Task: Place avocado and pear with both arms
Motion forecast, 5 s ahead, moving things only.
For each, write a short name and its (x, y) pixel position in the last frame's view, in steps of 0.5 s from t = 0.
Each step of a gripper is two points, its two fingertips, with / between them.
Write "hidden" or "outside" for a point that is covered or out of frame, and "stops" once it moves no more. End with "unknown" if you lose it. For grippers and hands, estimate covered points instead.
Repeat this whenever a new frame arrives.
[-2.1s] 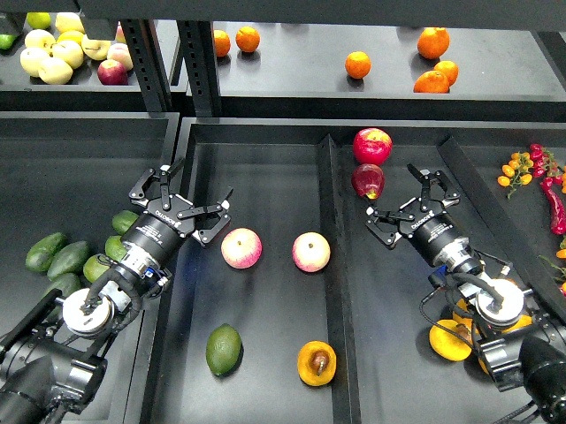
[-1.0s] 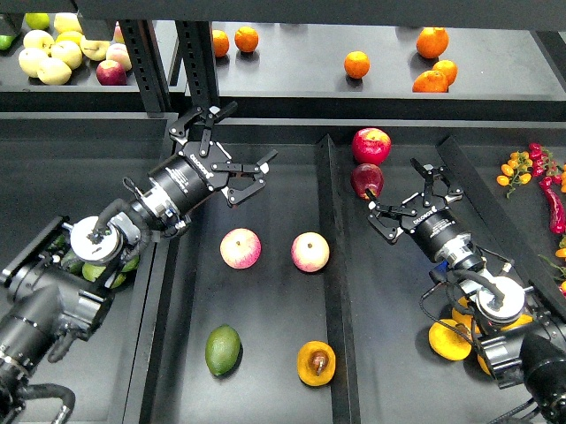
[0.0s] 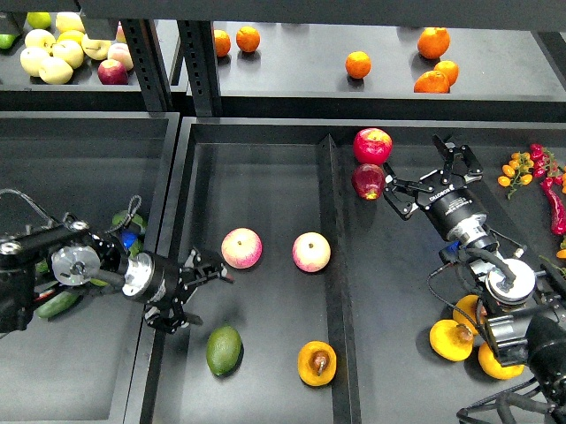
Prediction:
green avocado: (224, 350) (224, 350) (225, 352) (224, 351) (223, 338) (221, 315) (205, 281) (174, 271) (115, 295) (110, 314) (105, 323)
robot's left gripper: (221, 298)/(189, 333) (222, 333)/(186, 364) (234, 338)/(198, 368) (236, 337)/(201, 364) (225, 344)/(202, 359) (224, 337)/(204, 351) (204, 264)/(185, 279) (118, 275)/(98, 293) (108, 285)/(83, 309) (109, 279)/(73, 313) (145, 220)/(126, 260)
robot's right gripper: (440, 147)/(395, 169) (440, 150)/(395, 172) (440, 152)/(395, 174) (440, 156)/(395, 177) (439, 157)/(395, 178) (439, 161)/(394, 182) (437, 164)/(393, 186) stops

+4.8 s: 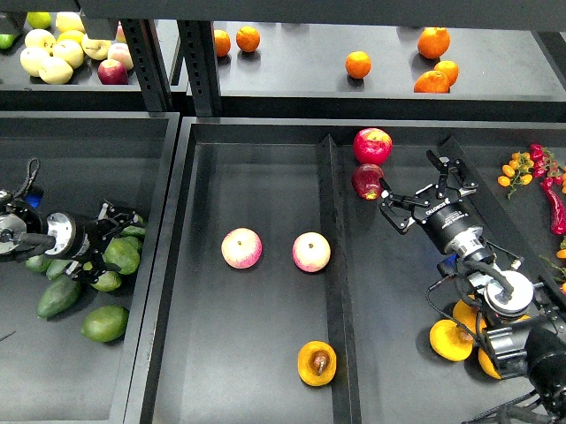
green avocado: (105, 323) (105, 323) (96, 324) (90, 325) (86, 326) (75, 328) stops
robot's left gripper: (122, 240)/(95, 278) (211, 182)/(219, 227) (177, 149)/(215, 183) (147, 148)/(191, 177) (149, 148)/(193, 177) (148, 149)/(192, 178) (150, 149)/(194, 178) (151, 148)/(195, 178) (151, 147)/(196, 177) (153, 148)/(197, 178) (156, 148)/(200, 179)
robot's right gripper: (434, 162)/(391, 184) (433, 161)/(389, 184) (431, 159)/(388, 183) (352, 147)/(326, 192) (314, 196)/(325, 244) (309, 258)/(335, 296) (326, 277)/(352, 316) (328, 318)/(356, 355) (318, 338)/(340, 366) (326, 345)/(343, 368) (333, 344)/(343, 359)

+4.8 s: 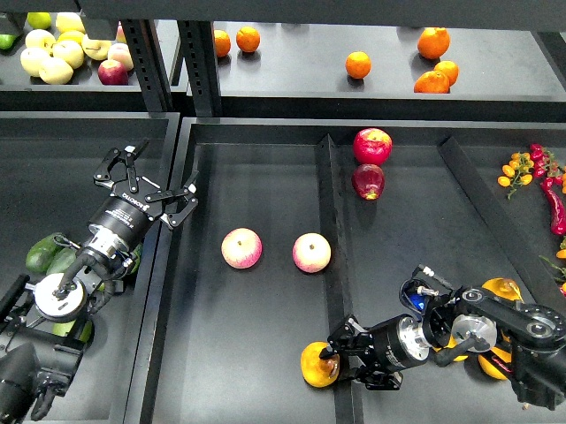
yellow-orange pear: (320, 364) (317, 363) (322, 358) (358, 344) (394, 329) (409, 324) (399, 331) stops
robot's left gripper: (156, 148)/(199, 179) (159, 150)/(202, 181) (161, 154)/(204, 185) (161, 158)/(204, 189) (163, 158)/(205, 189) (162, 157)/(205, 189) (164, 158)/(207, 189) (167, 154)/(210, 187) (166, 153)/(209, 185) (166, 144)/(210, 175) (163, 130)/(209, 160)
robot's right gripper: (330, 342)/(345, 363) (334, 346)/(339, 353) (332, 344)/(332, 345) (346, 274)/(346, 275) (445, 292)/(446, 293) (423, 320)/(423, 322) (406, 295)/(424, 339) (404, 224)/(407, 271) (379, 183)/(354, 224) (407, 145)/(367, 175) (430, 151)/(386, 177)

